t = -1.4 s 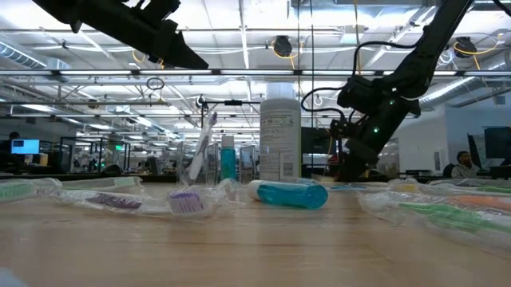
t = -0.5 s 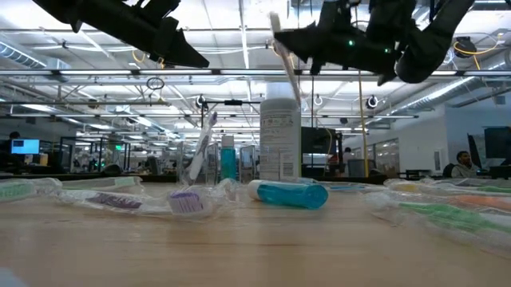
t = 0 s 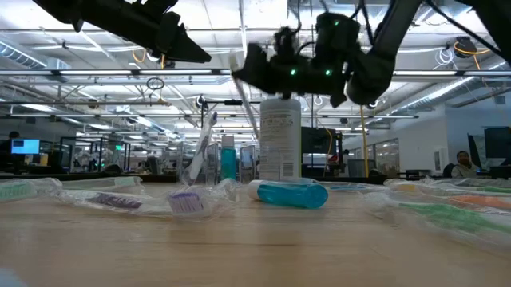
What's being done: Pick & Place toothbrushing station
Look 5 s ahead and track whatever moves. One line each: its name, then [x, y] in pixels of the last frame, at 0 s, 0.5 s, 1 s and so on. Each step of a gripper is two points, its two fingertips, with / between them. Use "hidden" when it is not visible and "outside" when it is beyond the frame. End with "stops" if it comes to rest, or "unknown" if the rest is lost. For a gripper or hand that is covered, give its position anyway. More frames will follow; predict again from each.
white wrapped toothbrush: [244, 96] [246, 114] [247, 133] [248, 147] [248, 147] [248, 147] [248, 147] [255, 147] stops
pale green wrapped toothbrush: [99, 184] [99, 184] [99, 184] [99, 184] [99, 184] [99, 184] [101, 184] [140, 148] [195, 103] [230, 81] [233, 115]
small blue mouthwash bottle: [228, 159] [228, 159] [228, 159] [228, 159] [228, 159] [228, 159] [228, 159] [242, 161] [250, 162] stops
clear plastic organizer: [230, 164] [230, 164] [230, 164] [230, 164] [230, 164] [230, 164] [230, 164] [239, 164] [244, 164] stops
purple wrapped toothbrush: [202, 148] [202, 148] [202, 148] [202, 148] [202, 148] [202, 148] [202, 148] [212, 148] [219, 148] stops
robot's left gripper: [206, 60]/[211, 58] [206, 62]/[211, 59] [203, 71]/[209, 66] [174, 114]/[180, 107] [122, 147]/[129, 144] [99, 184]/[107, 188] [107, 191]/[112, 193] [159, 156]/[160, 156] [224, 79]/[224, 79] [250, 48]/[251, 48] [254, 86]/[254, 86]
robot's right gripper: [240, 79]/[240, 79] [255, 119]/[257, 120] [254, 121]/[259, 123] [259, 84]/[264, 84] [275, 81]/[278, 78] [275, 80]/[278, 77] [275, 80]/[278, 77] [277, 87]/[279, 84] [282, 99]/[285, 98] [298, 125]/[300, 123] [304, 132]/[306, 131]

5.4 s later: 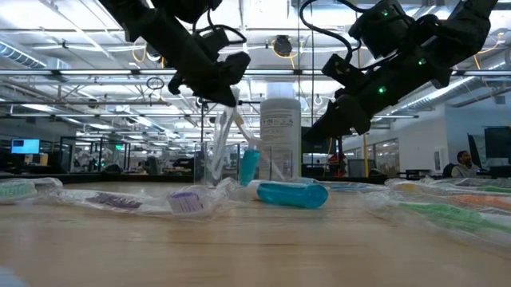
pale green wrapped toothbrush: [222, 136] [219, 139] [216, 142] stops
robot's left gripper: [235, 104]/[236, 104] [217, 122]/[218, 122] [211, 125]/[217, 126] [198, 97]/[206, 96] [201, 98]/[208, 95] [200, 99]/[208, 95] [200, 99]/[207, 96] [200, 98]/[207, 96] [212, 89]/[219, 87] [225, 74]/[231, 72] [224, 76]/[230, 74]
robot's right gripper: [307, 135]/[308, 134] [298, 120]/[300, 119] [286, 83]/[289, 83] [265, 79]/[267, 82] [263, 121]/[264, 120] [258, 136]/[260, 132] [264, 135]/[267, 130] [310, 116]/[312, 115] [414, 164]/[422, 161] [415, 172]/[429, 170] [394, 169]/[411, 170]

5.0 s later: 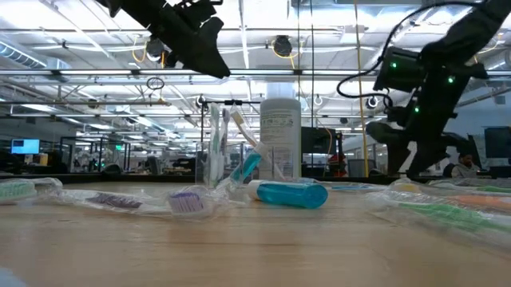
orange wrapped toothbrush: [423, 185] [420, 185] [403, 184] [401, 184] [398, 184] [394, 182] [382, 175] [324, 143] [266, 110] [267, 142] [274, 143]
robot's left gripper: [224, 76]/[230, 74] [222, 79]/[228, 77] [215, 89]/[221, 87] [215, 92]/[220, 88] [220, 87]/[225, 83] [231, 73]/[235, 69] [239, 58]/[243, 55] [232, 57]/[237, 58] [227, 51]/[232, 53] [204, 48]/[209, 47] [198, 57]/[199, 48]
robot's right gripper: [394, 169]/[411, 170] [388, 178]/[396, 180] [355, 140]/[355, 140] [368, 162]/[377, 164] [371, 172]/[384, 174] [366, 182]/[374, 182] [352, 168]/[353, 168] [289, 65]/[289, 65] [259, 85]/[259, 85] [259, 123]/[259, 123] [273, 122]/[275, 122]

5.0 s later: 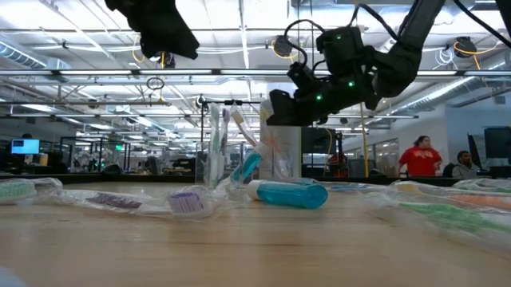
teal wrapped toothbrush: hidden hidden hidden hidden hidden hidden [128, 28] [194, 29] [240, 34] [242, 110] [228, 122]
robot's left gripper: [198, 57]/[199, 48] [180, 66]/[180, 52] [98, 117]/[96, 104] [2, 159]/outside outside outside [115, 48]/[112, 47] outside [250, 23]/[251, 22] [252, 101]/[252, 101] [237, 113]/[239, 113]
robot's right gripper: [273, 122]/[275, 122] [276, 126]/[283, 126] [270, 121]/[276, 121] [270, 110]/[275, 108] [274, 111]/[278, 109] [325, 116]/[326, 115] [347, 124]/[349, 124] [332, 116]/[333, 121] [324, 97]/[325, 104] [324, 99]/[326, 108] [327, 104]/[329, 112]

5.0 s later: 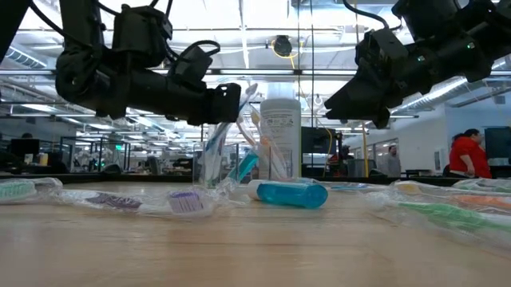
pale green wrapped toothbrush: [211, 145] [206, 145] [202, 146] stops
teal wrapped toothbrush: [228, 122] [220, 127] [212, 131] [210, 133] [212, 135] [218, 136] [223, 138] [224, 138] [220, 127] [204, 120] [196, 135]
small blue mouthwash bottle: [246, 164] [241, 164] [236, 163] stops
clear plastic organizer: [243, 164] [238, 164] [233, 164] stops
purple wrapped toothbrush: [219, 147] [214, 147] [209, 147] stops
robot's left gripper: [237, 113]/[239, 113] [210, 116]/[214, 116] [209, 127]/[213, 127] [208, 123]/[213, 124] [204, 100]/[218, 99] [250, 87]/[258, 85] [255, 116]/[263, 114] [246, 123]/[253, 123] [246, 116]/[247, 115] [217, 84]/[217, 84] [196, 121]/[197, 121]
robot's right gripper: [327, 104]/[329, 112] [327, 103]/[329, 112] [326, 103]/[329, 112] [328, 107]/[330, 116] [328, 106]/[329, 114] [323, 107]/[324, 112] [322, 112]/[324, 117] stops

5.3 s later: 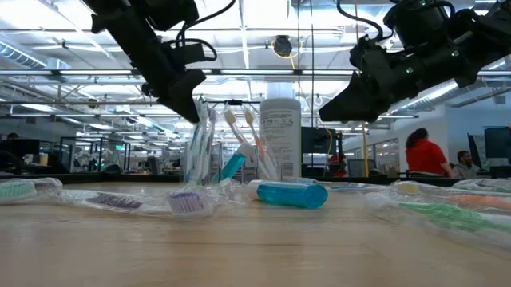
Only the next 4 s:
blue wrapped toothbrush: [343, 187] [343, 187] [342, 186] [335, 167] [318, 122] [301, 112] [283, 125] [265, 139] [261, 142]
robot's left gripper: [198, 121]/[199, 121] [196, 113]/[200, 115] [179, 65]/[182, 63] [177, 61]/[180, 59] [177, 66]/[181, 63] [177, 65]/[182, 58] [179, 61]/[184, 54] stops
robot's right gripper: [322, 111]/[323, 115] [319, 117]/[321, 123] [309, 155]/[312, 154] [319, 187]/[323, 185] [301, 132]/[302, 132] [266, 40]/[266, 40] [253, 91]/[253, 92] [259, 124]/[260, 124] [258, 131]/[264, 130]

